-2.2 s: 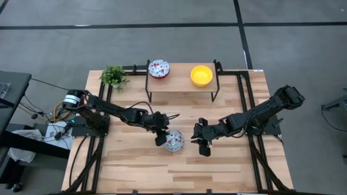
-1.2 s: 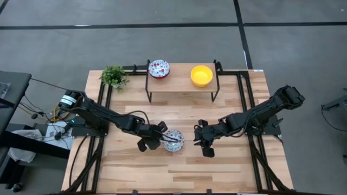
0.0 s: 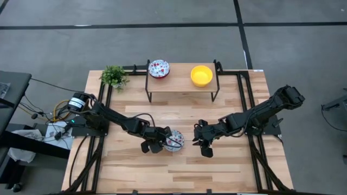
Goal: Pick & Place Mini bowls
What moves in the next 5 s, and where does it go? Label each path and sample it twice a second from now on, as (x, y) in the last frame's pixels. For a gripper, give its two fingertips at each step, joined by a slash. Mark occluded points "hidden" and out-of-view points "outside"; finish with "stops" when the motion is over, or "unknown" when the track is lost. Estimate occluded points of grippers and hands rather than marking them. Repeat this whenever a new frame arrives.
floral patterned mini bowl: (173, 141) (170, 133) (167, 126) (163, 119) (159, 104) (154, 89) (152, 76) (155, 68) (157, 62) (158, 64) (158, 65)
robot's left gripper: (167, 144)/(163, 146) (165, 145)/(165, 145) (166, 140)/(166, 140) (160, 129)/(160, 129) (147, 120)/(146, 120) (147, 105)/(147, 106) (152, 88)/(152, 89) (155, 79)/(155, 79) (156, 72)/(156, 72) (157, 73)/(157, 74) (156, 75)/(156, 75)
robot's right gripper: (193, 145)/(193, 142) (193, 145)/(193, 142) (193, 145)/(193, 142) (189, 142)/(189, 139) (178, 128)/(179, 126) (175, 116)/(176, 114) (167, 119)/(169, 116) (175, 120)/(177, 118) (177, 121)/(179, 119) stops

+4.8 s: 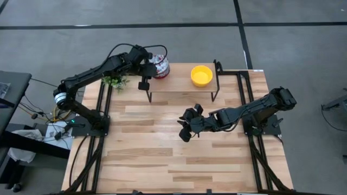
robot's left gripper: (157, 74)/(157, 74) (157, 75)/(157, 76) (157, 75)/(156, 76) (156, 74)/(156, 75) (156, 73)/(156, 75) (157, 72)/(156, 76) (156, 66)/(156, 71) (149, 59)/(150, 64) (146, 42)/(148, 46) (150, 45)/(152, 49) (150, 51)/(152, 55)

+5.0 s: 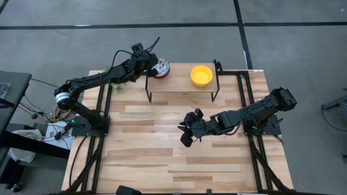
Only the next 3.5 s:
robot's left gripper: (150, 51)/(152, 55) (150, 47)/(152, 51) (145, 76)/(146, 81) (134, 99)/(134, 103) (138, 105)/(138, 109) (136, 108)/(136, 111) (136, 108)/(136, 111) (136, 114)/(135, 118)
robot's right gripper: (178, 127)/(179, 124) (178, 127)/(180, 124) (179, 126)/(180, 123) (178, 126)/(179, 123) (175, 126)/(176, 123) (199, 111)/(199, 108) (215, 117)/(214, 114) (214, 122)/(213, 119)

